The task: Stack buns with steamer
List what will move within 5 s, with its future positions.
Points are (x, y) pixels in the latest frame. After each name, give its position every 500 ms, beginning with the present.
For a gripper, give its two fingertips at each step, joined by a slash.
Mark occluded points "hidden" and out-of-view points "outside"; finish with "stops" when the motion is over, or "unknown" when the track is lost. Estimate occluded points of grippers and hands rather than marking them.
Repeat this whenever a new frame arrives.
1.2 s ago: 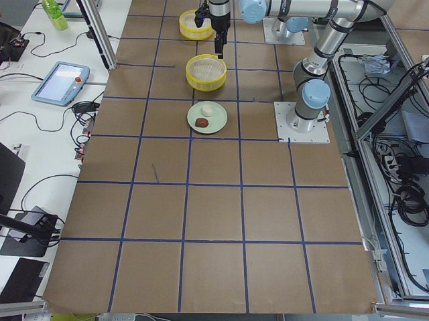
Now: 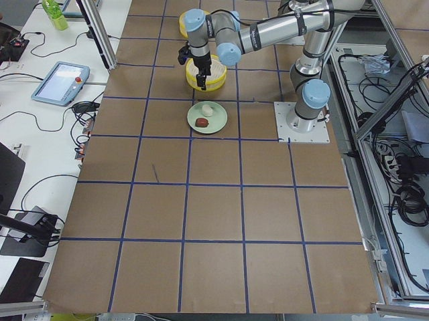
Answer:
white bun: (207, 110) (207, 110) (207, 110) (206, 107) (203, 96) (200, 85) (198, 73) (198, 67) hidden hidden hidden
left gripper: (203, 90)/(204, 83) (203, 102)/(204, 96) (203, 112)/(204, 105) (201, 111)/(204, 105) (198, 97)/(201, 93) (196, 84)/(198, 80) (203, 74)/(203, 68) (202, 73)/(202, 67) (193, 84)/(194, 78) (190, 103)/(192, 97) (193, 120)/(195, 113)

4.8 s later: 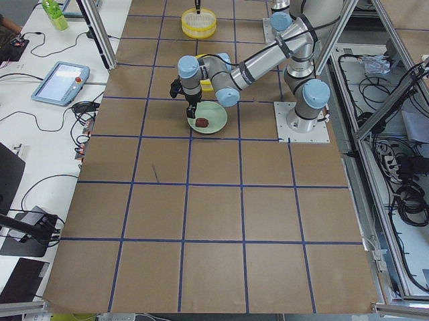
brown bun: (202, 122) (204, 122) (205, 121) (206, 116) (205, 99) (204, 82) (201, 71) (197, 65) (195, 64) stops
yellow steamer basket: (198, 23) (196, 29) (195, 36) (202, 55) (204, 58) (206, 62) stops
left gripper: (191, 118)/(194, 111) (195, 122)/(198, 115) (199, 124)/(202, 118) (202, 118)/(203, 112) (201, 100)/(202, 95) (200, 83)/(201, 78) (199, 71)/(200, 66) (199, 66)/(200, 61) (194, 70)/(195, 64) (199, 65)/(200, 59) (212, 55)/(213, 49)
right gripper: (198, 14)/(198, 11) (197, 19)/(197, 16) (197, 26)/(197, 22) (206, 45)/(206, 41) outside outside outside outside outside outside outside

